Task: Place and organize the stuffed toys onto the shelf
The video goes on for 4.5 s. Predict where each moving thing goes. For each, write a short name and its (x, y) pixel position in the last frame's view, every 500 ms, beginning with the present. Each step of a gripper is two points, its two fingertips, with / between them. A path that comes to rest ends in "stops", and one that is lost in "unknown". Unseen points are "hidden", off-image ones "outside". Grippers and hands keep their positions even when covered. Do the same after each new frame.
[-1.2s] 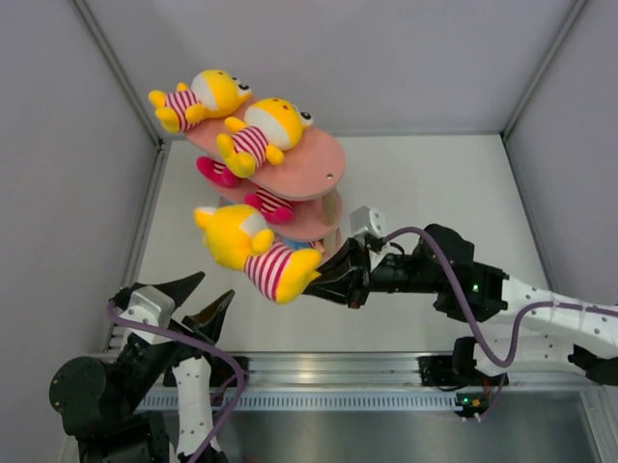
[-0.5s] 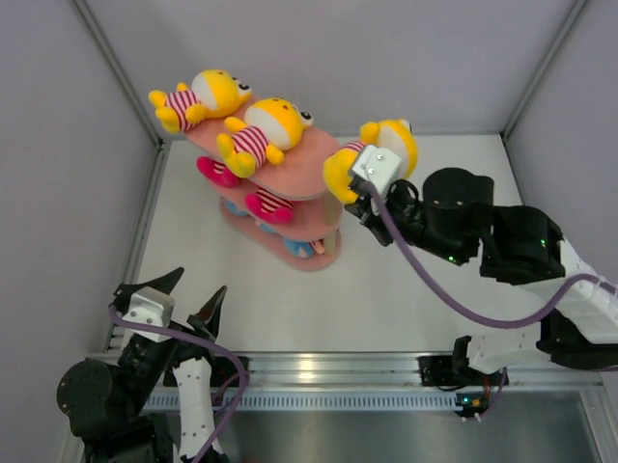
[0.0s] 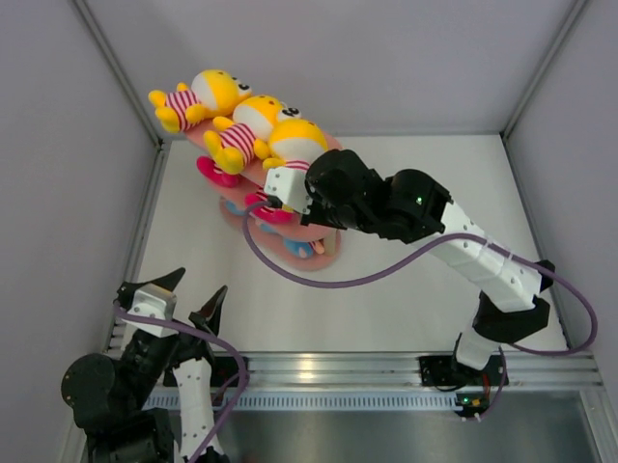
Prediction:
yellow striped plush toy: (295, 161) (295, 149) (292, 146) (294, 147) (295, 147) (295, 145) (296, 142) stops
robot's left gripper: (184, 268)/(224, 285) (185, 269)/(225, 285) (187, 269)/(225, 285) (187, 269)/(226, 285) (187, 271)/(226, 287) (187, 270)/(226, 287) (184, 270)/(224, 286) (182, 270)/(221, 284) (160, 269)/(199, 276) (169, 271)/(202, 280)
robot's right gripper: (322, 203)/(323, 201) (327, 184)/(328, 182) (319, 188)/(325, 177) (320, 183)/(329, 169) (308, 192)/(323, 171) (310, 182)/(317, 172) (295, 188)/(305, 174) (310, 193)/(339, 155) (418, 212)/(456, 209) (425, 233)/(461, 239)

